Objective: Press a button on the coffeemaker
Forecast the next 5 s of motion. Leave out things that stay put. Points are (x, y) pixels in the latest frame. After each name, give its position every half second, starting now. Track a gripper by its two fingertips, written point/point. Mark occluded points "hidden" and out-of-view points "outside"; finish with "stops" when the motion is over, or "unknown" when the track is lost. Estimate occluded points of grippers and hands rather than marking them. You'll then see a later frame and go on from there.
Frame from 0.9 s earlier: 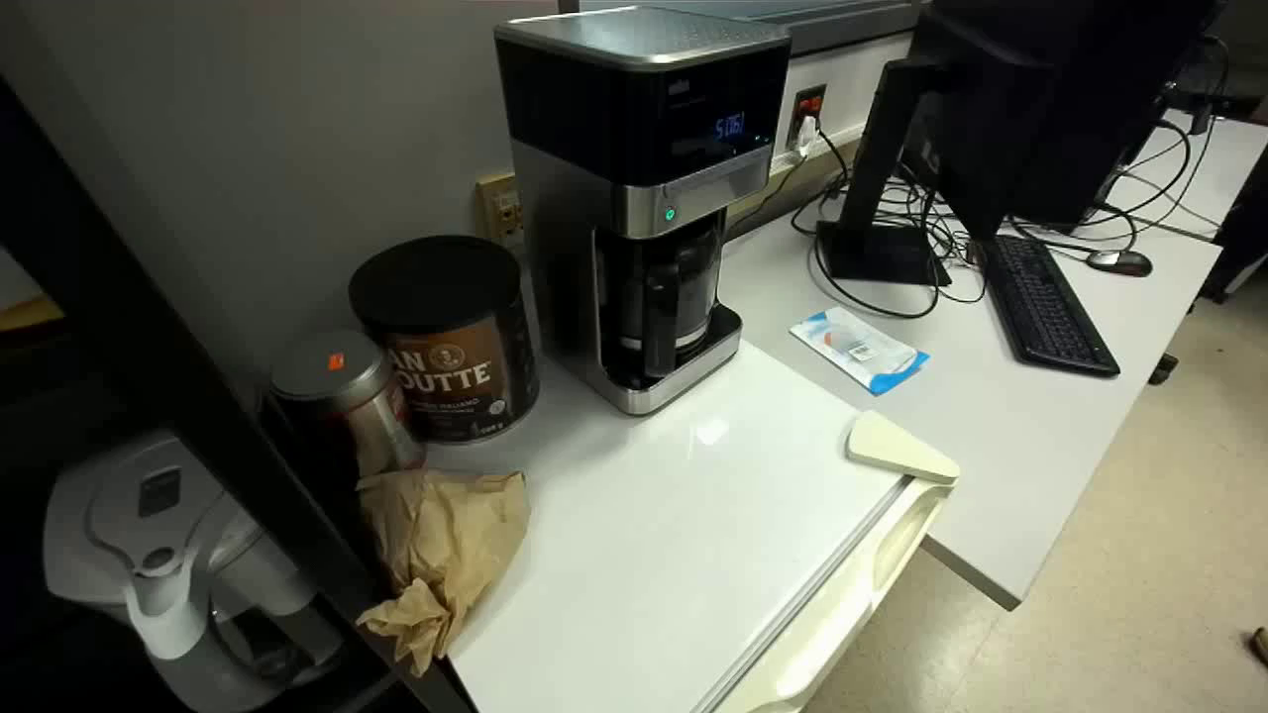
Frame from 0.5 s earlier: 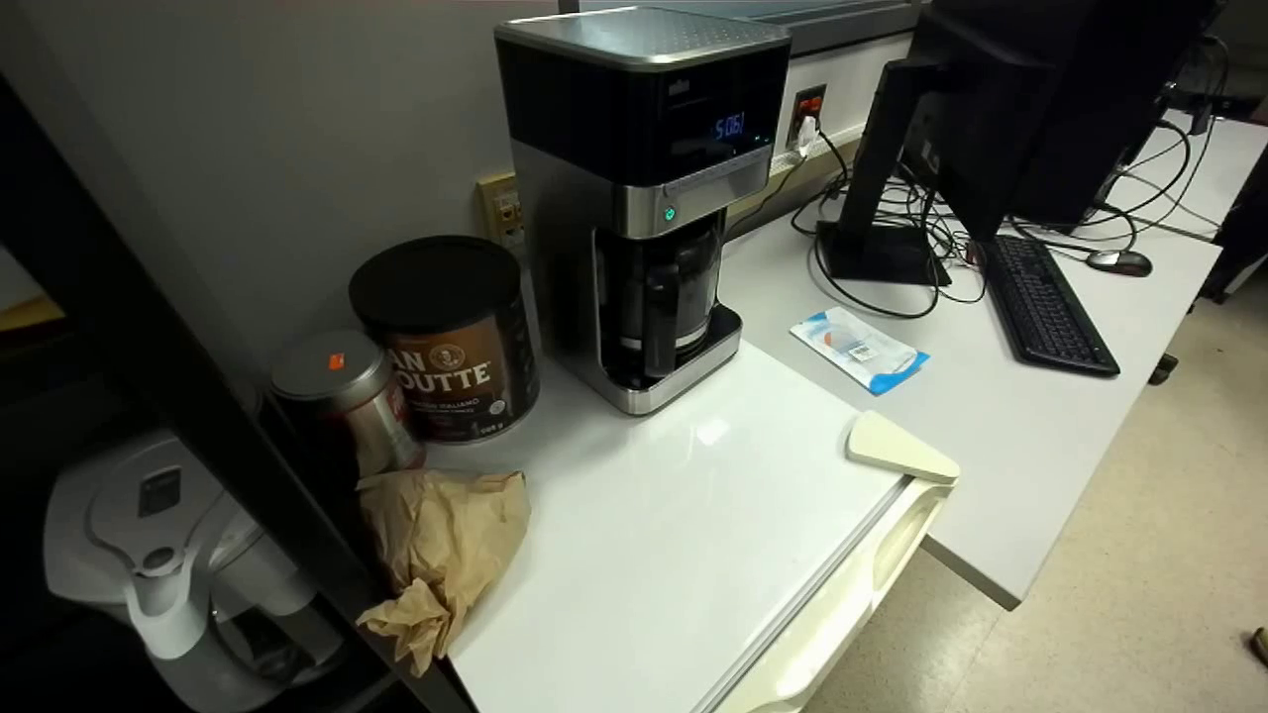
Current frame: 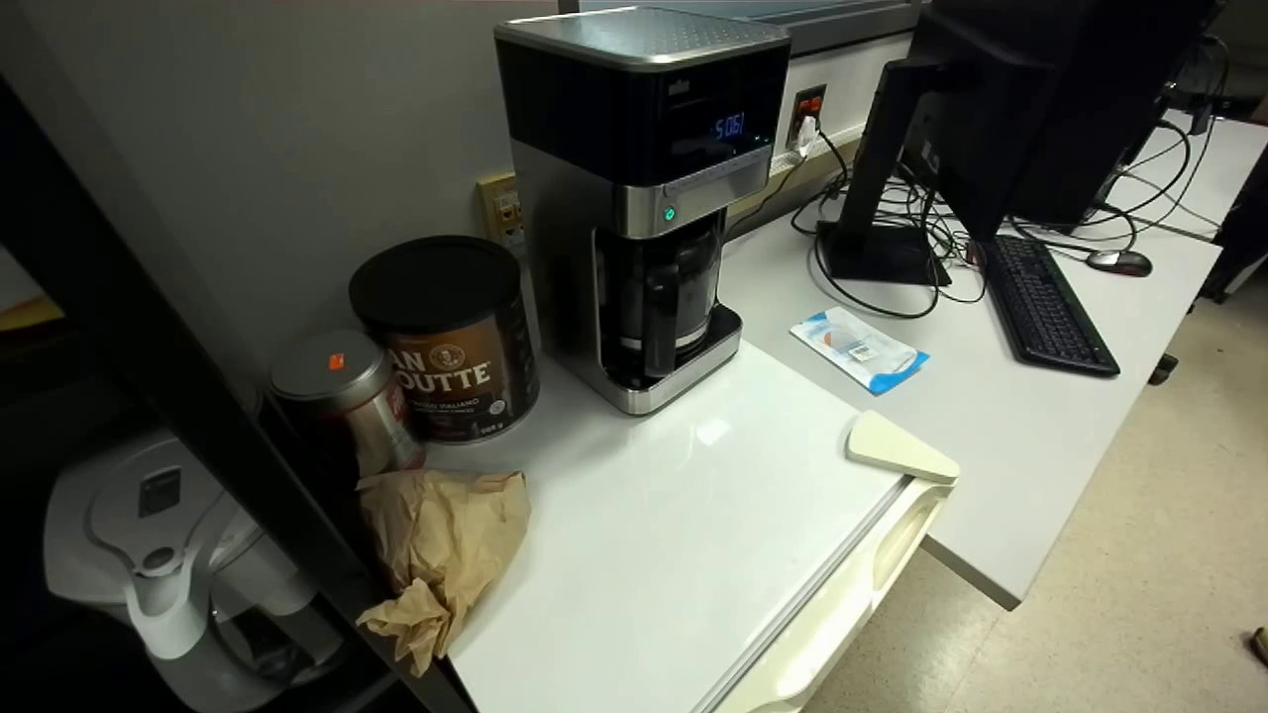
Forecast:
gripper: outside outside outside outside outside (1146, 73)/(1147, 75) (1039, 122)/(1039, 124) (945, 152)/(946, 154) (881, 168)/(881, 170) (828, 169)/(829, 170) (798, 168)/(798, 169)

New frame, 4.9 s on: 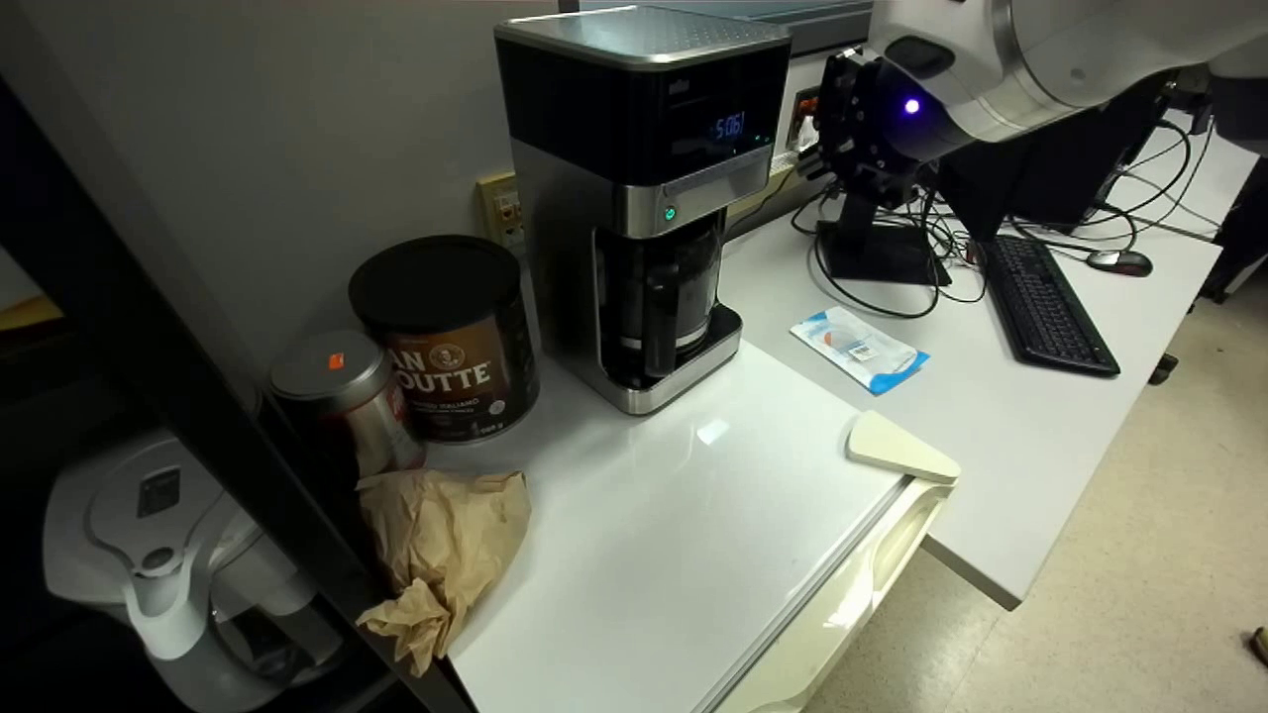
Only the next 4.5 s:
gripper: (801, 168)/(802, 169) (776, 164)/(777, 165) (758, 165)/(759, 166) (758, 164)/(759, 165) (758, 164)/(758, 165) (762, 171)/(763, 172) (785, 194)/(786, 195) (811, 201)/(812, 202) (805, 196)/(805, 197) (789, 172)/(790, 174)

